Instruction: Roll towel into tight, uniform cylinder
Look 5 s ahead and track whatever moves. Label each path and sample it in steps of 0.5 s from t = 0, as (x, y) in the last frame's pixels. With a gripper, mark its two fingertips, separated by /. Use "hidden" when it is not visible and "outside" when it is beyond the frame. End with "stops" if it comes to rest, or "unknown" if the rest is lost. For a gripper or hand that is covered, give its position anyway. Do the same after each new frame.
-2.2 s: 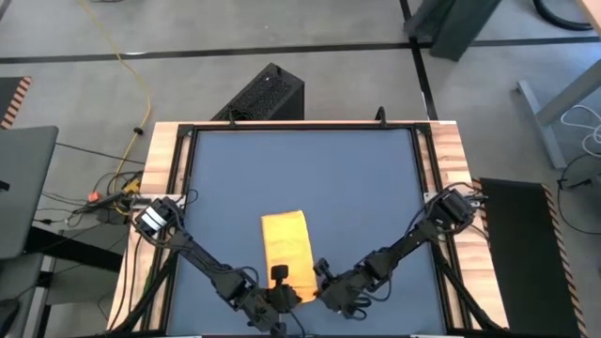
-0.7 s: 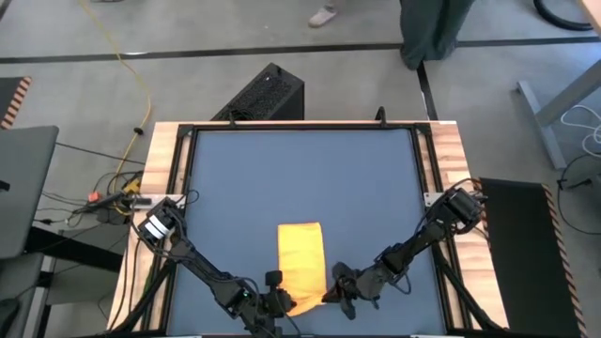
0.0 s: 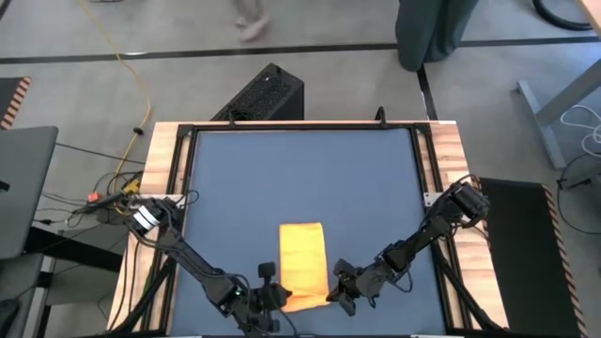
robot's left gripper: (292, 295)/(292, 295) (305, 308)/(305, 308) (307, 303)/(307, 303) (305, 301)/(305, 301) (308, 298)/(308, 298) (307, 295)/(307, 295) (307, 296)/(307, 296) (303, 297)/(303, 297) (306, 289)/(306, 289) stops
robot's right gripper: (331, 300)/(331, 300) (330, 297)/(330, 297) (330, 298)/(330, 297) (333, 298)/(334, 293) (339, 310)/(336, 304) (328, 307)/(325, 304) (327, 295)/(324, 292) (328, 296)/(325, 292) (328, 298)/(328, 297) (328, 298)/(327, 297) (334, 299)/(332, 295)

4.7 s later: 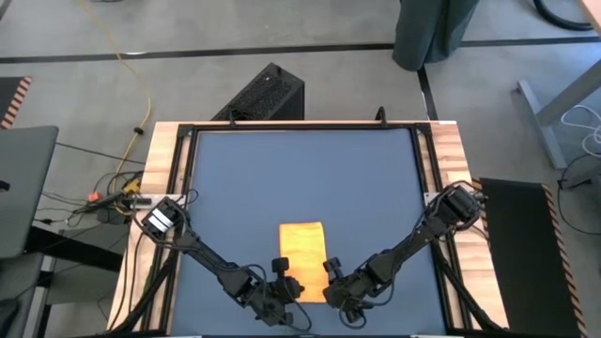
robot's left gripper: (305, 289)/(305, 289) (304, 290)/(304, 290) (305, 290)/(305, 290) (304, 291)/(304, 291) (303, 292)/(303, 292) (302, 295)/(302, 295) (299, 304)/(299, 304) (299, 305)/(299, 305) (300, 302)/(300, 302) (297, 302)/(297, 302) (296, 299)/(296, 299)
robot's right gripper: (328, 298)/(327, 296) (337, 305)/(334, 298) (334, 302)/(328, 293) (331, 305)/(325, 294) (327, 299)/(323, 292) (325, 300)/(324, 298) (328, 310)/(328, 309) (330, 313)/(329, 312) (331, 311)/(331, 311) (331, 311)/(331, 310) (333, 303)/(334, 303)

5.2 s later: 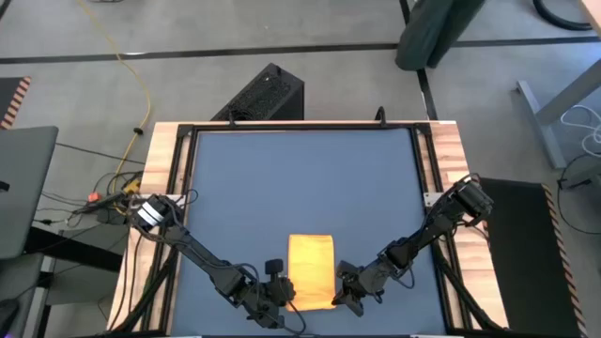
robot's left gripper: (296, 295)/(296, 295) (308, 306)/(308, 306) (309, 304)/(309, 304) (307, 300)/(307, 300) (305, 295)/(305, 295) (304, 294)/(304, 294) (307, 291)/(307, 291) (308, 293)/(308, 293) (307, 293)/(307, 293) (305, 294)/(305, 294) (298, 293)/(298, 293)
robot's right gripper: (336, 303)/(336, 303) (336, 300)/(336, 299) (335, 299)/(336, 299) (336, 299)/(336, 299) (334, 302)/(335, 299) (345, 296)/(346, 292) (334, 315)/(331, 307) (329, 308)/(325, 297) (329, 305)/(326, 294) (331, 300)/(331, 299) (332, 298)/(332, 297)

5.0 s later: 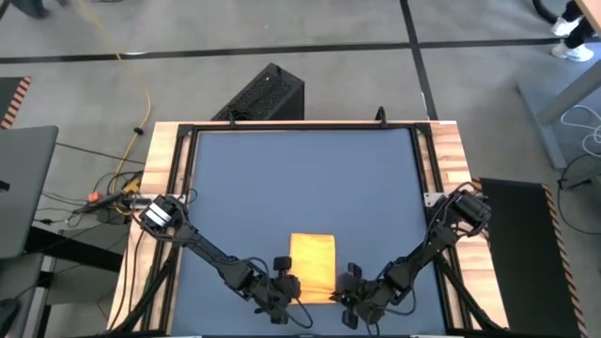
robot's left gripper: (298, 293)/(298, 293) (302, 285)/(302, 285) (315, 301)/(315, 301) (315, 293)/(315, 293) stops
robot's right gripper: (332, 298)/(332, 297) (334, 297)/(334, 296) (333, 296)/(334, 295) (333, 297)/(334, 295) (331, 303)/(332, 297) (338, 297)/(339, 287) (339, 309)/(335, 299) (332, 309)/(327, 301) (331, 304)/(327, 296) (330, 302)/(326, 294) (331, 299)/(328, 290)

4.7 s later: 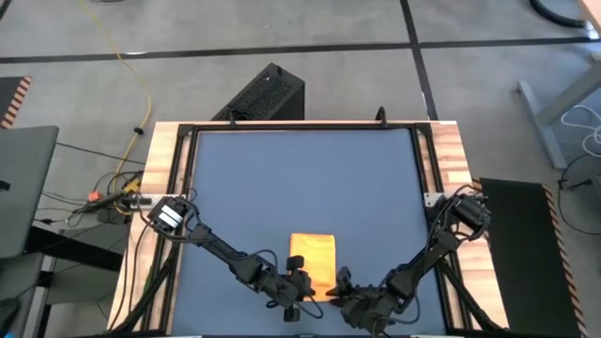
yellow towel: (313, 268) (313, 268) (313, 268) (314, 268) (316, 271) (320, 274) (324, 276) stops
robot's right gripper: (329, 302)/(325, 294) (332, 300)/(329, 291) (333, 297)/(332, 292) (332, 297)/(332, 297) (331, 307)/(331, 306) (334, 306)/(334, 306) (341, 305)/(341, 305) (342, 303)/(342, 303) (341, 302)/(341, 302) (339, 303)/(341, 301) (345, 296)/(346, 293)

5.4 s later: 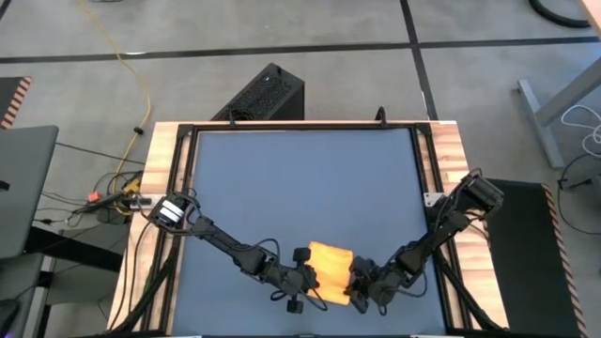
robot's right gripper: (345, 293)/(347, 290) (344, 294)/(347, 287) (353, 284)/(356, 276) (354, 314)/(350, 303) (347, 304)/(344, 295) (343, 295)/(341, 288) (340, 293)/(340, 292) (338, 298)/(338, 297) (337, 299)/(337, 298) (340, 296)/(340, 295) (342, 296)/(342, 295)

